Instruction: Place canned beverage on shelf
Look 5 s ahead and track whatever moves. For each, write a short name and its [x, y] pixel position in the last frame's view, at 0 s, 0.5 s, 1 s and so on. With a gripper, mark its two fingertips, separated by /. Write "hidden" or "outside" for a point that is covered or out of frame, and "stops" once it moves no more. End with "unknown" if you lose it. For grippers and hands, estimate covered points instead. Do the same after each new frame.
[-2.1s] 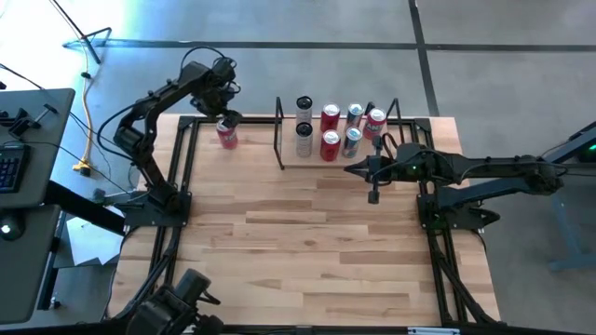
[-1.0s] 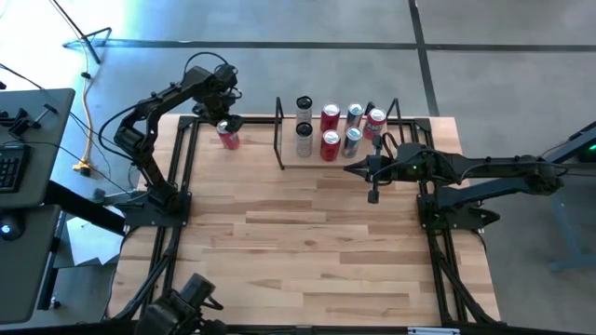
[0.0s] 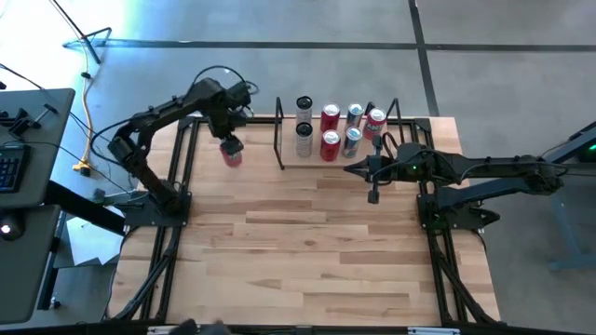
red soda can: [231, 154] [267, 172] [302, 191] [316, 198] [314, 199] [313, 199] [311, 199] [311, 199] [311, 198] [310, 196] [340, 172]
robot's left gripper: [224, 140]/[230, 149] [261, 174]/[262, 187] [301, 186]/[298, 199] [311, 186]/[307, 199] [312, 185]/[306, 202] [310, 178]/[305, 198] [294, 181]/[290, 200] [273, 184]/[272, 203] [267, 188]/[266, 207] stops
robot's right gripper: [344, 168]/[344, 168] [344, 192]/[344, 192] [348, 204]/[348, 204] [349, 207]/[349, 207] [349, 208]/[349, 208] [349, 209]/[349, 209] [344, 209]/[344, 205] [317, 201]/[324, 183] [305, 203]/[308, 185] [303, 201]/[306, 185] [346, 163]/[359, 150]

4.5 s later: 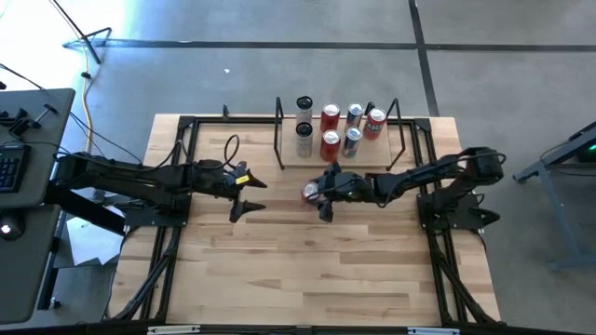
red soda can: [311, 194] [343, 170] [374, 146] [376, 140] [374, 140] stops
robot's right gripper: [304, 200]/[307, 183] [351, 160]/[364, 147] [374, 139]/[389, 131] [371, 135]/[384, 128] [368, 136]/[381, 128] [363, 140]/[375, 130] [362, 139]/[375, 129] [360, 140]/[376, 128] [364, 138]/[377, 129] [365, 138]/[376, 130] [370, 138]/[381, 131]

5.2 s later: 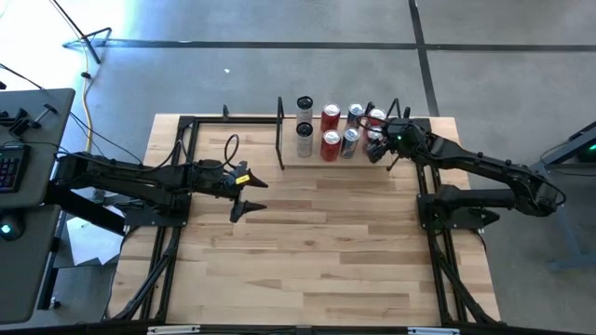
robot's left gripper: [268, 188]/[267, 207] [268, 188]/[267, 207] [268, 179]/[270, 195] [262, 183]/[263, 184] [252, 179]/[252, 179] [243, 158]/[243, 158] [233, 152]/[233, 152] [223, 145]/[223, 145] [227, 151]/[228, 152] [227, 150]/[227, 150] [231, 158]/[231, 159]
robot's right gripper: [370, 138]/[381, 131] [373, 137]/[387, 127] [365, 137]/[370, 131] [350, 172]/[350, 172] [366, 177]/[366, 177] [376, 170]/[376, 170] [377, 164]/[377, 164] stops

